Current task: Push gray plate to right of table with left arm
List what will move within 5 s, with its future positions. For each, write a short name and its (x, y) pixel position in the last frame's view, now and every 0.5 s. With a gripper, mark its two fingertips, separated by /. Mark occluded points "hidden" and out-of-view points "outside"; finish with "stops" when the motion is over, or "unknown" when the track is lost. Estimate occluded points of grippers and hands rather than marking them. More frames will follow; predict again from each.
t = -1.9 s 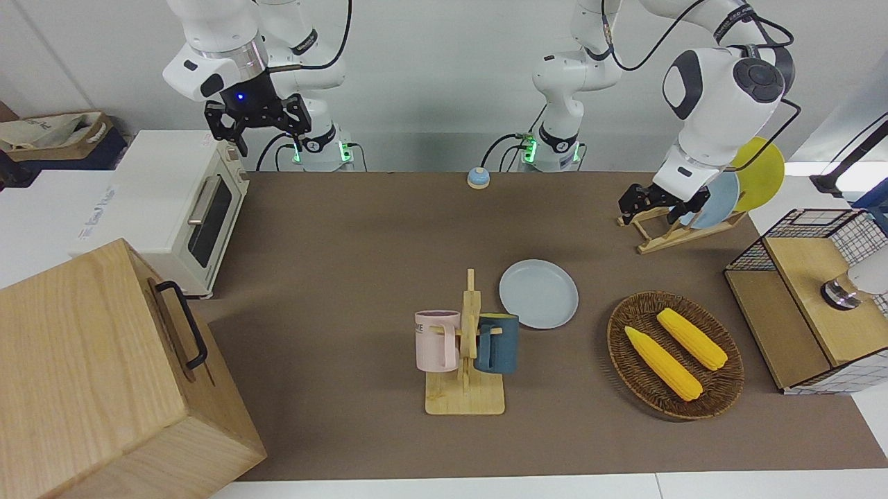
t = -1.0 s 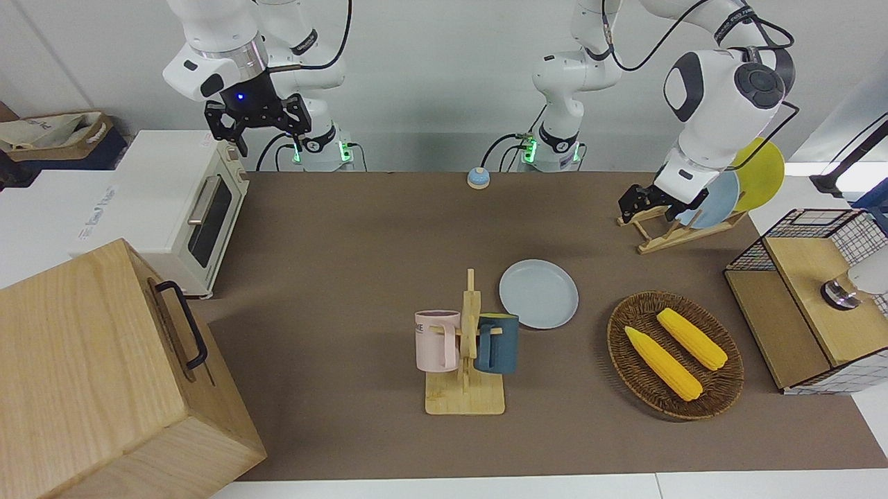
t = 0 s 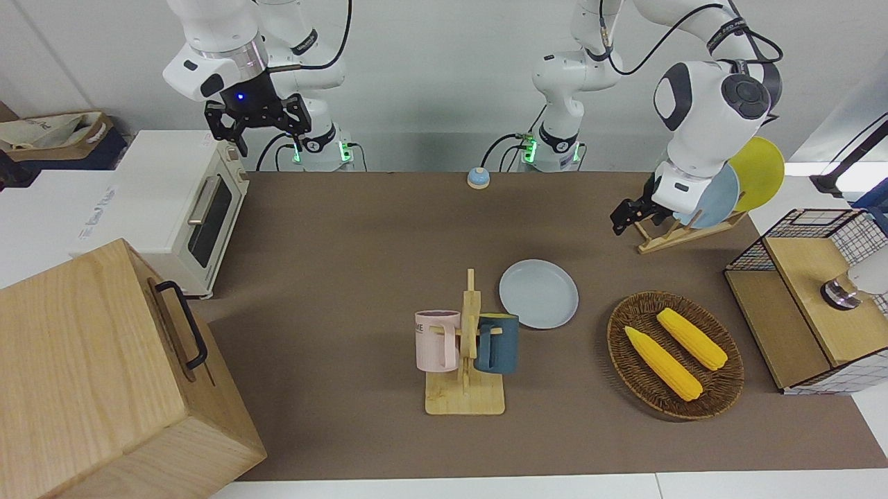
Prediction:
gray plate: (538, 294) (538, 294) (538, 294) (538, 294) (538, 294) (538, 294) (538, 294) (538, 293) (536, 290) (535, 290) (520, 288)
robot's left gripper: (618, 231)/(654, 222) (607, 247)/(637, 235) (589, 261)/(618, 248) (573, 270)/(601, 257) (562, 275)/(590, 262) (551, 278)/(579, 265) (551, 278)/(577, 266) (558, 276)/(566, 272) (562, 275)/(563, 275) (562, 275)/(563, 275) (546, 273)/(547, 272)

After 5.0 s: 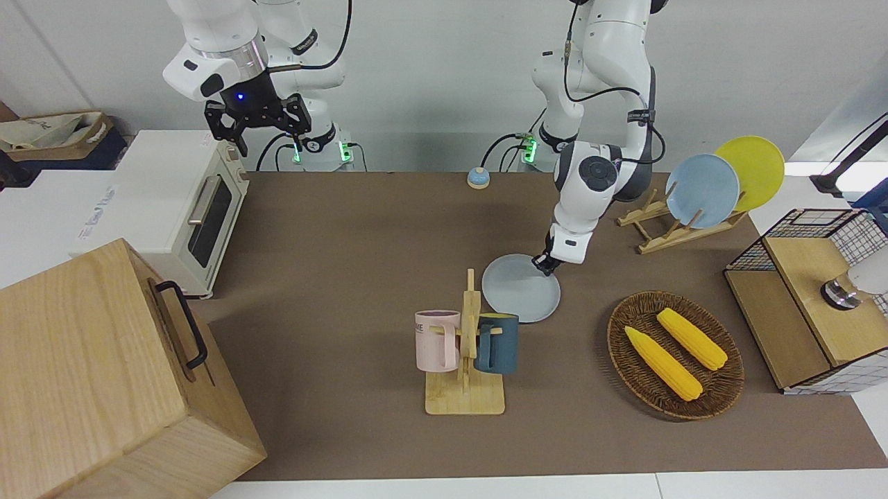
gray plate: (520, 288) (488, 284) (456, 280) (425, 277) (400, 275) (374, 274) (355, 270) (346, 266) stops
robot's left gripper: (546, 273)/(547, 272) (518, 267)/(519, 267) (483, 263)/(484, 263) (452, 261)/(453, 260) (426, 256)/(427, 255) (405, 257)/(406, 256) (382, 254)/(383, 253) (375, 253)/(379, 251) (364, 255)/(390, 244) (366, 254)/(397, 240) (384, 248)/(415, 233)

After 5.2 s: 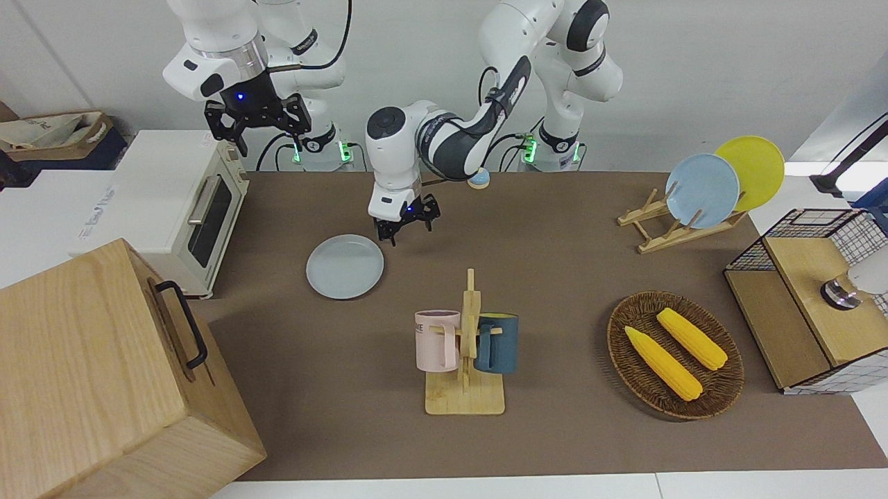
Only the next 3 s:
robot's left gripper: (396, 243)/(429, 229) (445, 225)/(482, 214) (509, 226)/(550, 218) (577, 228)/(620, 223) (621, 215)/(664, 211) (604, 210)/(646, 210) (593, 203)/(633, 205)

